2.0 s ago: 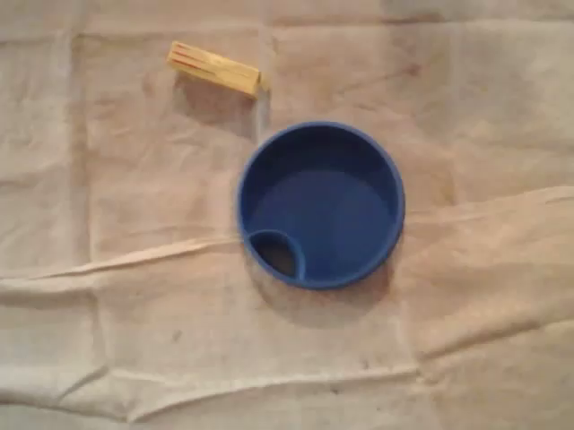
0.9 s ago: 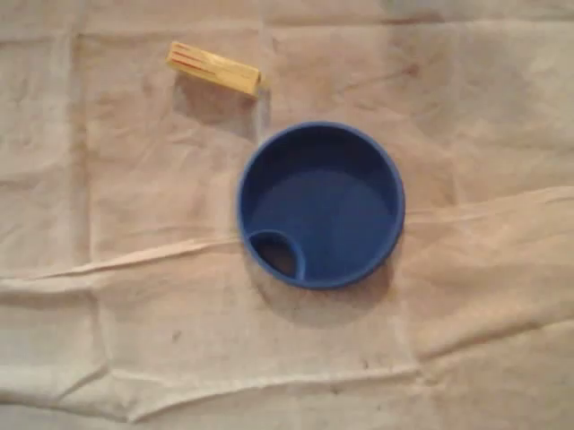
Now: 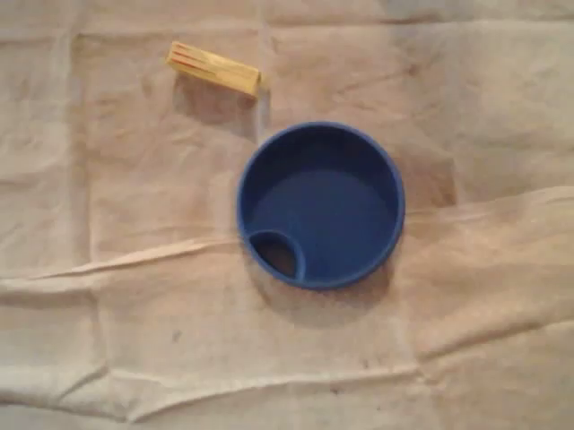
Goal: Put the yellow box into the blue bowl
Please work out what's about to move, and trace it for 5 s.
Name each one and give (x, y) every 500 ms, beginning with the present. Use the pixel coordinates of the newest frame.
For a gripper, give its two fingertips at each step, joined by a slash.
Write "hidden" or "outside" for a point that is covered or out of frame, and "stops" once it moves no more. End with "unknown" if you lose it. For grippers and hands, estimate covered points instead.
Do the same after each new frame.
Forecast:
black robot gripper: outside outside outside (239, 44)/(239, 33) (226, 80)/(231, 54) (222, 106)/(233, 47) (215, 111)/(232, 47) (217, 111)/(234, 47) (225, 113)/(238, 49) (235, 117)/(244, 51) (241, 116)/(248, 52)

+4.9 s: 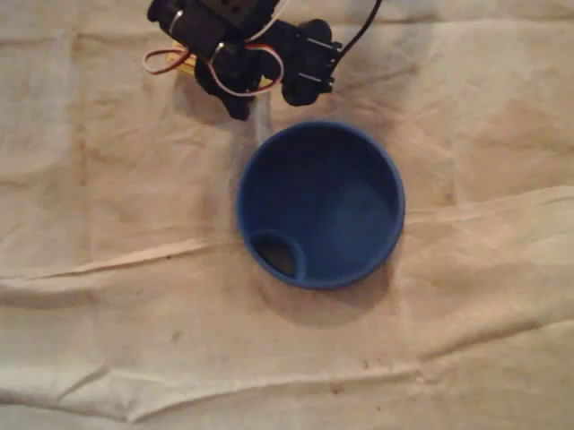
yellow box: (215, 70) (216, 67) (217, 55) (200, 49) (209, 54) (254, 103) (303, 154) (303, 179) (315, 195) (319, 196) (321, 196)
black robot gripper: (240, 118)/(248, 52) (242, 105)/(248, 52) (244, 80)/(248, 52) (229, 75)/(233, 48) (251, 79)/(252, 50) (302, 118)/(299, 91) (352, 162)/(347, 135) (348, 187)/(343, 155) (353, 189)/(343, 143) (349, 128)/(343, 85) (346, 91)/(343, 49)

